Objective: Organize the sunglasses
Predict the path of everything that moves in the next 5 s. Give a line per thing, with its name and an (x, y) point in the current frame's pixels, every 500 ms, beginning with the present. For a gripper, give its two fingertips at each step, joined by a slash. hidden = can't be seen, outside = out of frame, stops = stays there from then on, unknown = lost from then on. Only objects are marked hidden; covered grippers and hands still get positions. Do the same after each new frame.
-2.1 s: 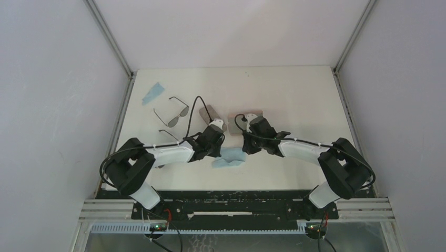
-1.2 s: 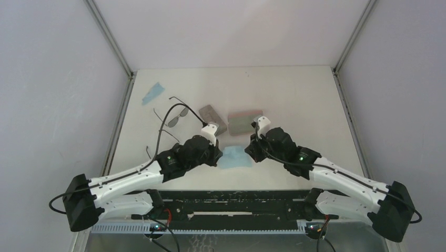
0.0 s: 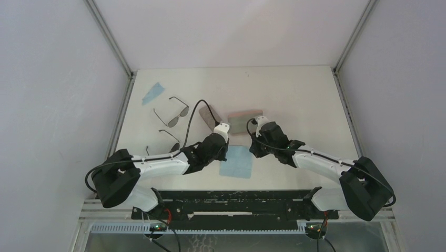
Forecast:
left gripper: (224, 158)/(226, 155) (222, 165)/(224, 162) (221, 166)/(223, 163) (219, 168)/(221, 165) stops
right gripper: (250, 150)/(252, 152) (251, 155)/(253, 157) (250, 157)/(252, 161) (249, 159)/(253, 163) (246, 159)/(252, 163) (242, 159)/(248, 162) (242, 160)/(246, 162) (243, 161)/(246, 162) (243, 156)/(246, 158) (245, 160)/(248, 163) (245, 166)/(248, 168)

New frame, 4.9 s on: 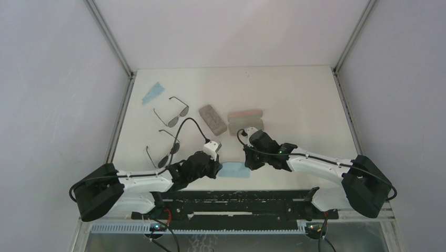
light blue cleaning cloth: (233, 170) (233, 170) (233, 171) (233, 172) (233, 172) (233, 172) (233, 172) (233, 172) (234, 171) (241, 158) (247, 143)
left gripper: (218, 170)/(221, 166) (218, 176)/(220, 172) (216, 176)/(220, 170) (215, 174)/(219, 167) (216, 173)/(220, 165) (217, 172)/(221, 164) (218, 171)/(222, 164) (218, 171)/(222, 164) (220, 167)/(223, 164) (227, 158)/(230, 154) (234, 142)/(236, 139)
right gripper: (245, 165)/(248, 168) (245, 171)/(248, 174) (245, 170)/(249, 174) (246, 167)/(249, 172) (246, 166)/(249, 171) (246, 166)/(249, 171) (246, 166)/(249, 171) (245, 166)/(248, 169) (248, 165)/(250, 167) (254, 152)/(256, 154) (259, 138)/(261, 141)

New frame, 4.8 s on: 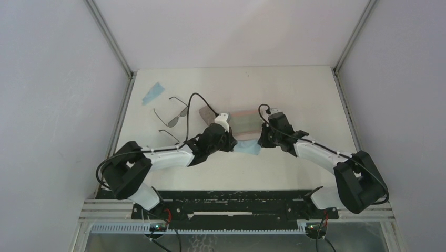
light blue cleaning cloth: (247, 147) (248, 134) (248, 131) (248, 129) stops
left gripper: (233, 146)/(236, 143) (234, 133)/(237, 130) (234, 131)/(237, 127) (234, 128)/(236, 125) (233, 127)/(236, 123) (234, 126)/(237, 123) (234, 126)/(237, 121) (232, 125)/(237, 117) (219, 128)/(222, 119) (193, 135)/(197, 128) (180, 142)/(186, 137)
right gripper: (259, 143)/(261, 145) (260, 129)/(262, 131) (259, 124)/(261, 126) (258, 120)/(260, 122) (257, 119)/(259, 121) (257, 119)/(260, 121) (258, 118)/(261, 122) (259, 118)/(263, 123) (263, 123)/(268, 129) (266, 132)/(271, 138) (264, 136)/(269, 143)

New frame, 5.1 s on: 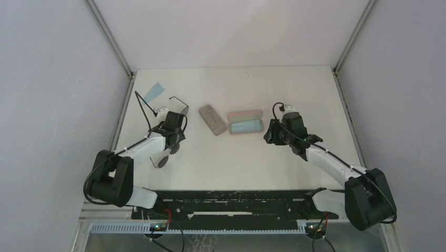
dark-lensed sunglasses: (164, 149) (163, 153) (160, 148) (166, 143) (158, 147) (156, 147) (156, 146) (159, 146) (180, 152) (217, 159) (234, 161)
left gripper: (178, 143)/(185, 138) (177, 145)/(183, 140) (178, 142)/(183, 138) (188, 145)/(193, 140) (175, 142)/(181, 137) (175, 140)/(181, 136) (175, 139)/(181, 135) (177, 140)/(182, 136) (198, 154)/(202, 151) (223, 170)/(227, 169) (233, 178)/(236, 175)
right gripper: (264, 137)/(268, 143) (263, 138)/(268, 144) (262, 138)/(266, 145) (263, 139)/(267, 145) (263, 139)/(267, 145) (263, 139)/(267, 145) (263, 139)/(267, 145) (264, 139)/(268, 145) (266, 138)/(270, 145) (274, 137)/(278, 146) (280, 138)/(284, 148)

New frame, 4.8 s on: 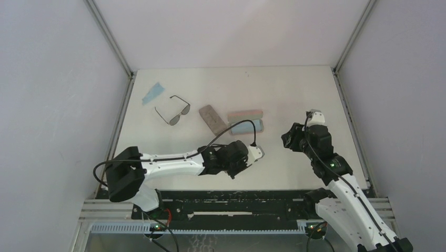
dark-lensed sunglasses: (232, 162) (238, 161) (244, 161) (246, 161) (246, 161) (246, 161) (246, 161) (248, 159) (252, 159) (258, 157) (264, 155)
left gripper: (232, 178)/(235, 176) (234, 176)/(239, 173) (236, 175)/(242, 169) (220, 166)/(228, 155) (205, 159)/(212, 146) (200, 159)/(207, 145) (200, 159)/(207, 145) (200, 159)/(207, 145) (202, 161)/(210, 147) (205, 161)/(213, 148) (207, 160)/(214, 147)
right gripper: (282, 136)/(285, 147) (277, 140)/(281, 149) (273, 143)/(278, 150) (254, 143)/(260, 148) (238, 144)/(245, 147) (234, 147)/(239, 149) (234, 144)/(237, 146) (243, 141)/(246, 143) (260, 144)/(262, 146) (273, 149)/(275, 151) (282, 148)/(284, 151)

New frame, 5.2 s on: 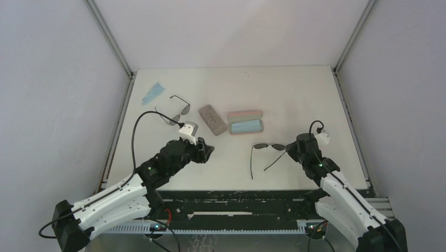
dark-lensed sunglasses: (267, 156) (267, 156) (267, 156) (267, 156) (267, 156) (266, 155) (264, 154) (255, 155) (248, 153) stops
left gripper: (207, 160)/(214, 147) (206, 159)/(212, 146) (202, 158)/(207, 143) stops
right gripper: (286, 148)/(288, 150) (278, 134)/(282, 143) (268, 135)/(275, 141) (267, 144)/(276, 148) (267, 145)/(274, 148) (266, 142)/(271, 145) (265, 142)/(270, 144) (259, 145)/(263, 146) stops

